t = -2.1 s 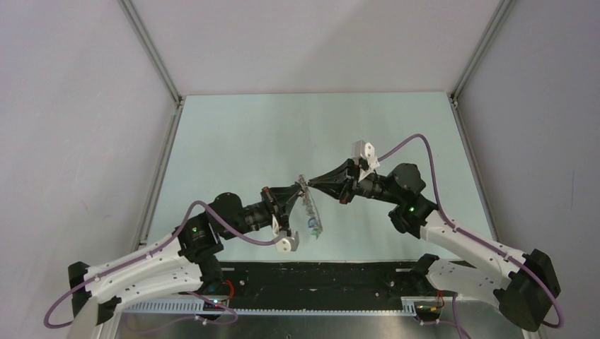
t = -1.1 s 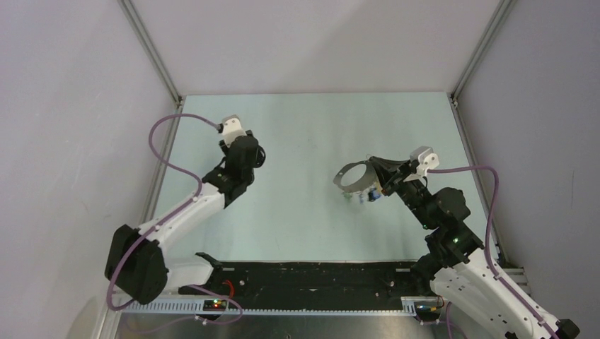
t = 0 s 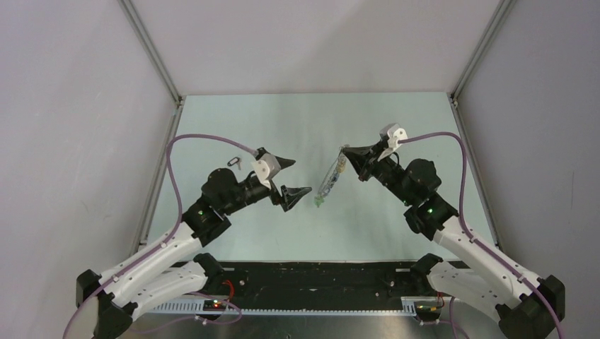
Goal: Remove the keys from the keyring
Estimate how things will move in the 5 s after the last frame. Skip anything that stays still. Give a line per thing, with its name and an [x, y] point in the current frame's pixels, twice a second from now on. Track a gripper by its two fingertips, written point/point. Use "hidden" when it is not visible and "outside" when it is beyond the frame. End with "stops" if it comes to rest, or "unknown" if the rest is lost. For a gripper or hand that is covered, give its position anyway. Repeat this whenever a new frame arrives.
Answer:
large metal keyring with tagged keys: [332, 174] [322, 173] [315, 176] [309, 185] [312, 198] [302, 199] [317, 172] [320, 165] [322, 162] stops
key with green tag: [319, 200] [315, 199] [306, 198] [291, 206] [283, 217] [282, 207] [286, 175] [289, 169] [290, 166] [291, 164] [293, 161]
robot's left gripper: [296, 162]/[311, 186] [304, 167]/[315, 188] [309, 175]/[309, 175] [309, 178]/[309, 178] [314, 193]/[314, 193] [306, 176]/[312, 200] [283, 155]/[299, 179] [281, 156]/[291, 169] [284, 158]/[290, 164] [290, 162]/[292, 164] [286, 160]/[286, 160]
robot's right gripper: [344, 148]/[344, 148] [325, 149]/[325, 149] [324, 151]/[324, 151] [331, 167]/[344, 149] [325, 201]/[327, 179] [321, 197]/[321, 197] [334, 177]/[334, 177] [335, 168]/[335, 168] stops

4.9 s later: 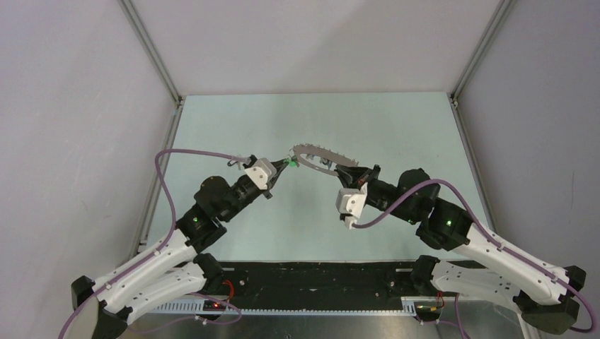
large metal keyring with tagged keys: [324, 159] [312, 180] [287, 164] [292, 179] [294, 190] [302, 200] [308, 204] [301, 205] [305, 208] stops
key with green tag: [292, 162] [284, 163] [270, 161] [292, 163] [286, 200] [291, 193] stops
robot's left gripper: [288, 161]/[288, 161] [281, 160]/[281, 160] [273, 155]/[273, 155] [284, 166]/[284, 166] [293, 174]/[293, 174] [295, 181]/[295, 181] [296, 185]/[296, 185] [297, 190]/[297, 190] stops
robot's right gripper: [336, 167]/[336, 167] [333, 204]/[335, 197] [328, 215]/[331, 202] [322, 202]/[325, 191] [322, 192]/[325, 183] [312, 190]/[313, 185] [305, 191]/[305, 186] [304, 191]/[305, 187] [301, 201]/[301, 196] [295, 200]/[295, 198] [295, 198]/[295, 198]

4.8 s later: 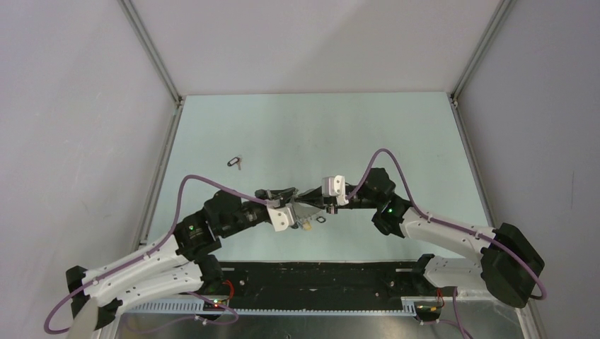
large metal keyring with tagged keys: [306, 207] [306, 206] [305, 209] [304, 212] [287, 177] [292, 197] [294, 209] [286, 208] [294, 210] stops
key with green tag: [294, 194] [294, 192] [296, 195] [297, 198] [286, 176] hidden hidden hidden hidden hidden hidden
robot's left gripper: [296, 190]/[296, 190] [296, 187]/[296, 187] [298, 191]/[298, 191] [296, 195]/[296, 195] [283, 172]/[283, 172] [282, 182]/[282, 182] [288, 194]/[288, 194] [292, 197]/[292, 197] stops
robot's right gripper: [295, 199]/[295, 199] [299, 192]/[299, 192] [312, 190]/[314, 182] [307, 190]/[310, 181] [307, 189]/[310, 179] [307, 194]/[312, 182] [302, 205]/[310, 185] [294, 207]/[303, 187] [293, 202]/[298, 188] [291, 205]/[295, 192] [291, 202]/[294, 195]

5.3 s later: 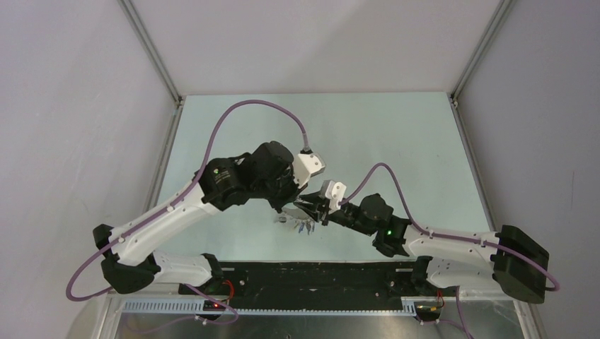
large metal keyring with tagged keys: [295, 212] [301, 214] [299, 214] [305, 202] [297, 207] [302, 200] [299, 199] [297, 207] [294, 204] stops
key with green tag: [290, 205] [289, 210] [293, 207] [300, 190] [299, 188] [299, 187] stops
robot's left gripper: [295, 197]/[295, 197] [296, 202]/[296, 202] [299, 203]/[299, 203] [301, 190]/[301, 190] [301, 188]/[301, 188] [300, 187]/[300, 187] stops
robot's right gripper: [294, 201]/[296, 197] [294, 209]/[296, 203] [296, 216]/[299, 205] [305, 206]/[314, 189] [311, 201]/[315, 193] [299, 205]/[301, 198] [298, 197]/[300, 192] [299, 195]/[302, 189] stops

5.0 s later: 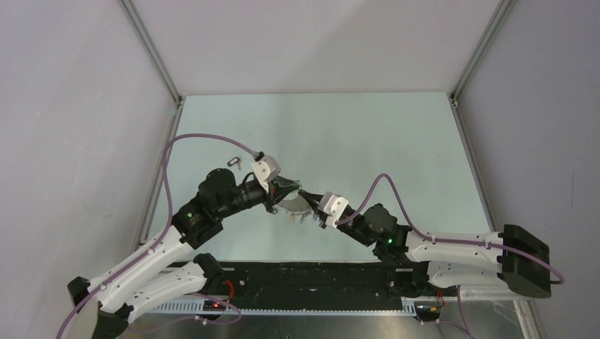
key with green tag: [296, 184] [296, 187] [297, 191] [293, 187] [294, 186] [296, 186] [297, 189] [298, 192] [298, 196] [297, 193] [296, 188]
robot's right gripper: [299, 191]/[299, 191] [298, 195]/[298, 195] [299, 211]/[301, 201] [308, 201]/[311, 194] [309, 194]/[312, 189] [303, 193]/[305, 188] [299, 191]/[301, 186] [299, 191]/[299, 191] [297, 211]/[297, 205] [306, 211]/[309, 200] [308, 196]/[310, 189]

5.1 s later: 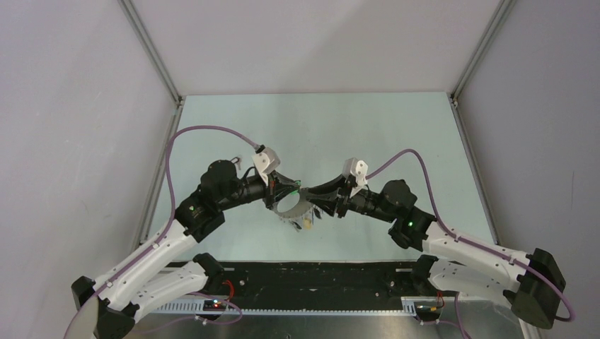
robot's right gripper: [306, 196]/[309, 189] [303, 192]/[305, 187] [299, 192]/[300, 187] [297, 190]/[298, 187] [295, 192]/[295, 192] [298, 198]/[299, 193] [300, 196]/[303, 188] [295, 191]/[297, 185] [297, 187]/[297, 187] [297, 200]/[297, 200] [298, 210]/[299, 201]

